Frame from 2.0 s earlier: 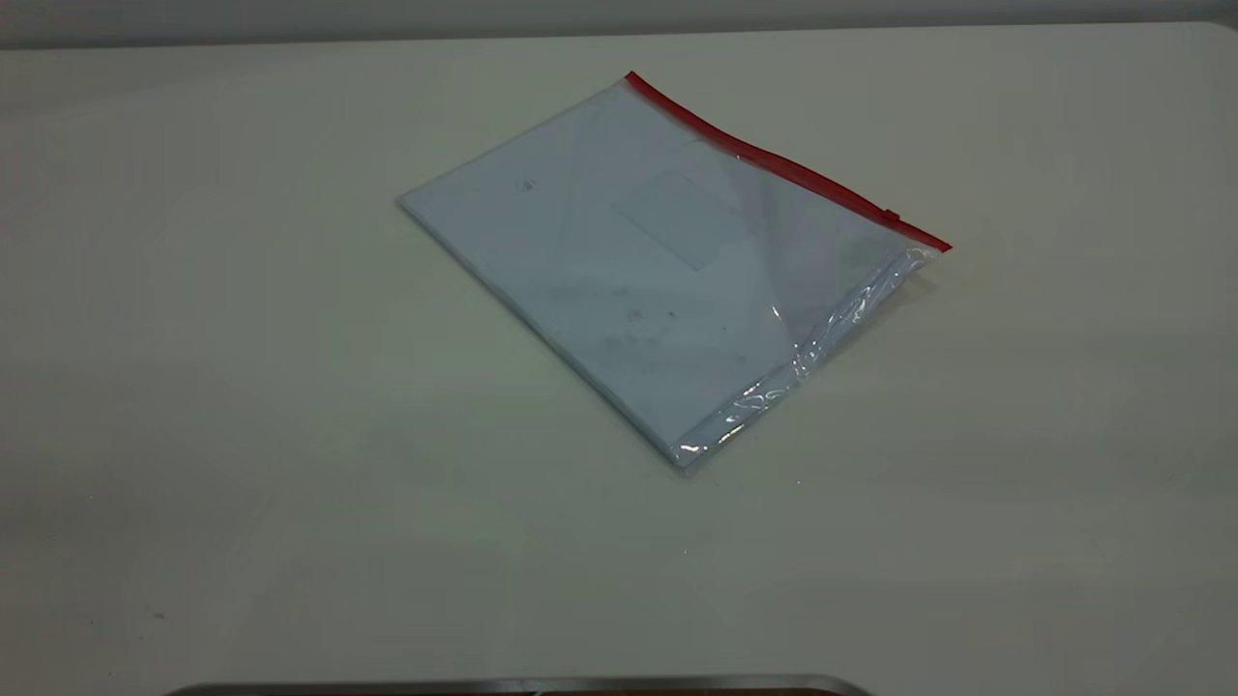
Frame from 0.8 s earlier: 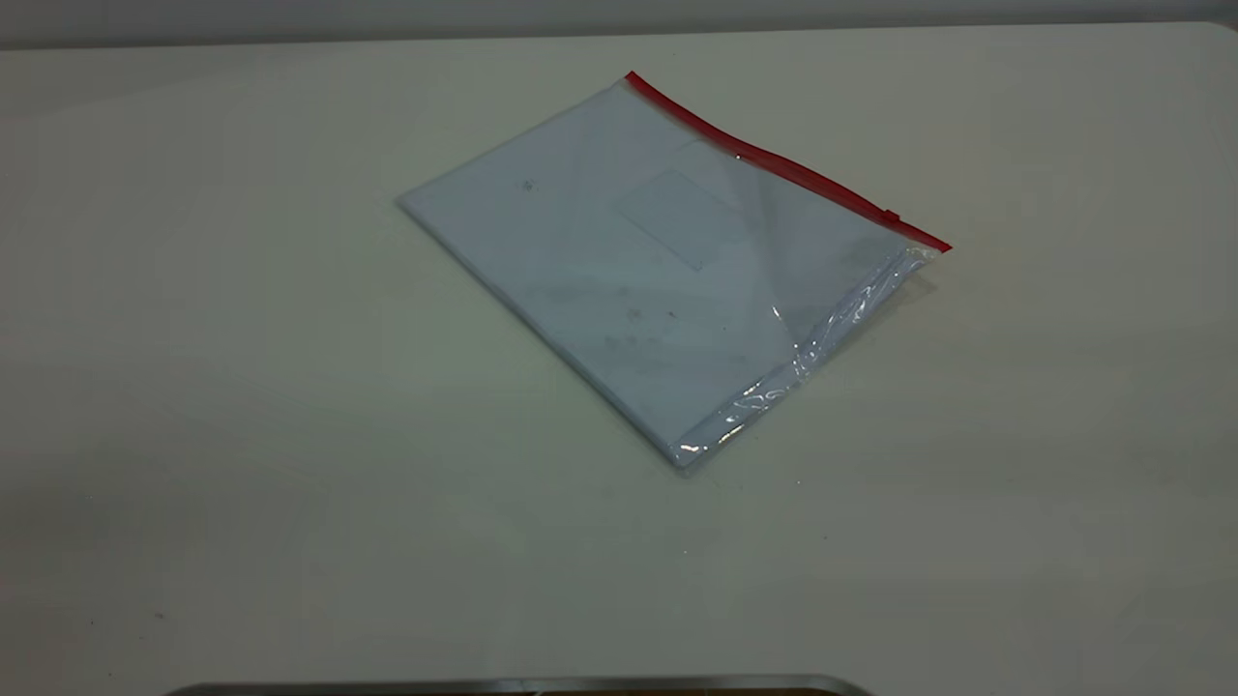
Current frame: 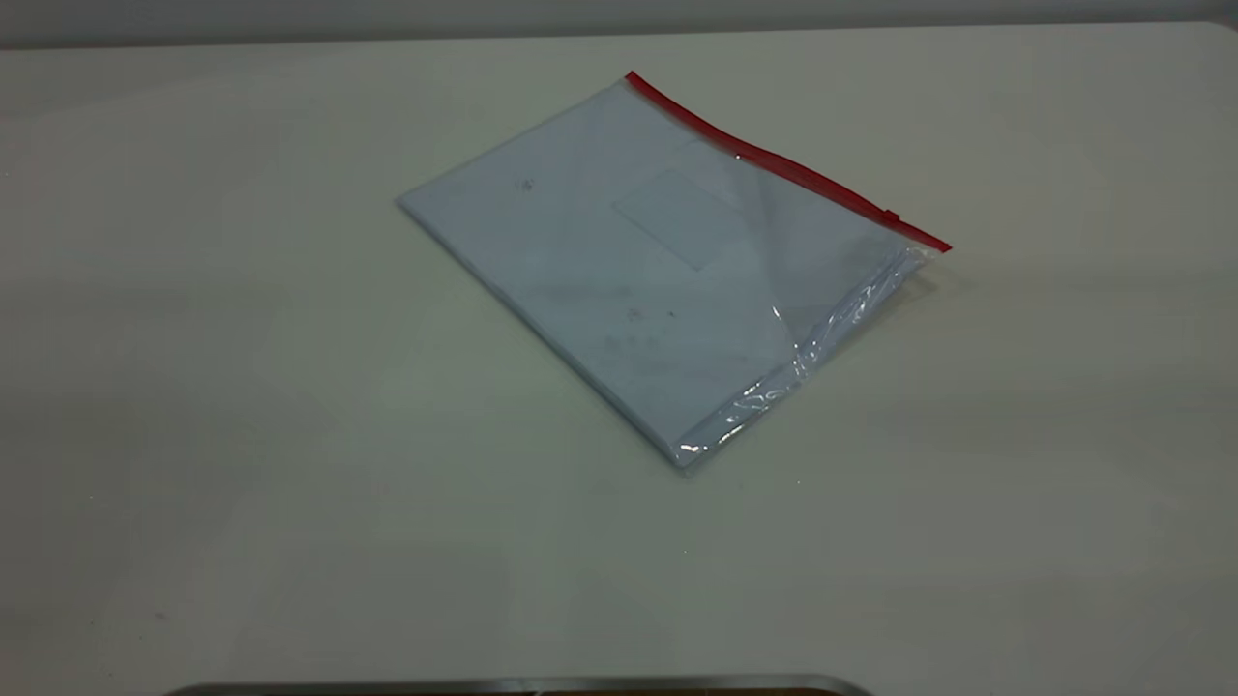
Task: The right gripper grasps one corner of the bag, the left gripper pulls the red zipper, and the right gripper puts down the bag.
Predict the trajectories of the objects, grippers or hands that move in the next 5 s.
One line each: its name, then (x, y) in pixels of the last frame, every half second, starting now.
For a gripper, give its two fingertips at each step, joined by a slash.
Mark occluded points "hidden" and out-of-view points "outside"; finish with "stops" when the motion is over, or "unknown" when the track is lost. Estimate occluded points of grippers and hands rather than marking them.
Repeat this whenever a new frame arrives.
clear bag with red zipper: (665, 257) (665, 257) (665, 257) (665, 257) (665, 257) (665, 257) (661, 253) (655, 247) (651, 241) (592, 254) (542, 375)
robot's right gripper: outside outside (1017, 145)/(1074, 170) (908, 235)/(951, 258) (883, 254)/(924, 277) (913, 288)/(953, 313) (875, 267)/(915, 289) (834, 237)/(864, 251) (834, 201)/(853, 211) (821, 193)/(823, 194) (758, 373)/(760, 373)

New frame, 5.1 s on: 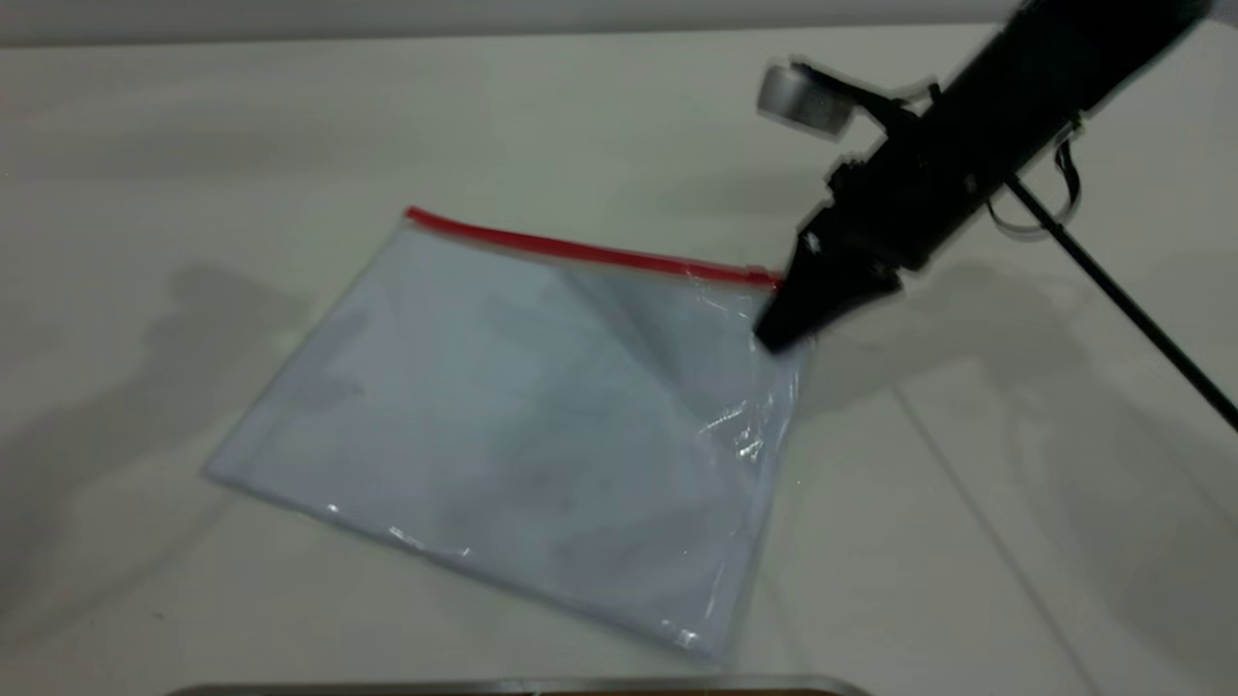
clear bag with red zipper: (542, 421) (477, 336) (458, 271) (444, 271) (437, 269) (455, 261) (526, 244) (570, 227) (561, 231) (542, 239) (546, 236)
robot's left gripper: outside outside outside (580, 32)/(589, 37) (583, 47)/(587, 51) (589, 40)/(590, 43) (580, 35)/(582, 38) (527, 16)/(530, 19) outside (621, 1)/(631, 10) (632, 7)/(633, 8)
robot's right gripper: (771, 341)/(773, 340) (653, 208)/(654, 207) (618, 117)/(620, 115) (595, 107)/(596, 106) (596, 107)/(597, 106) (621, 94)/(622, 93) (689, 62)/(690, 61) (733, 31)/(734, 30) (681, 51)/(682, 50) (660, 55)/(661, 55) (665, 53)/(666, 52)

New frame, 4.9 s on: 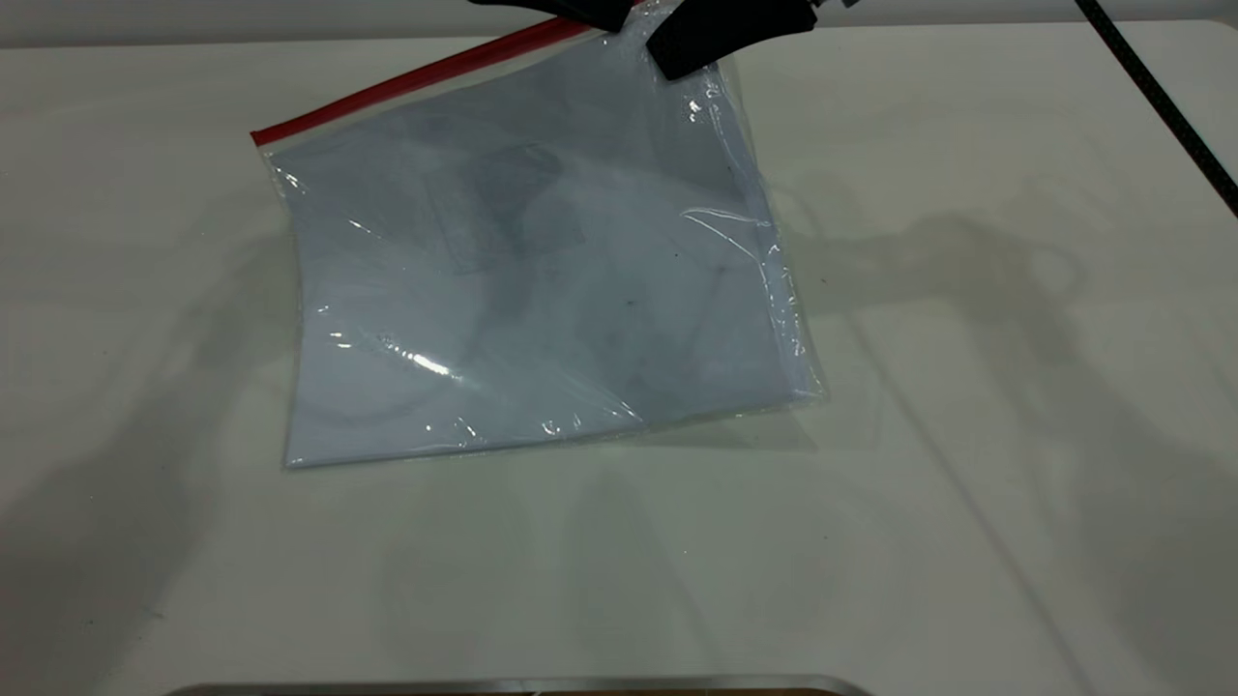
clear bag with red zipper: (540, 240) (581, 216) (656, 180) (683, 168) (721, 183) (738, 239) (735, 269) stops
robot's left gripper: (631, 7)/(632, 9) outside (477, 63)/(479, 65) (372, 129)/(375, 131) (351, 31)/(362, 38) outside outside outside stops
robot's right gripper: (662, 54)/(662, 54) (717, 0)/(717, 0) outside outside outside (857, 80)/(867, 80) (951, 158)/(992, 164) outside outside stops

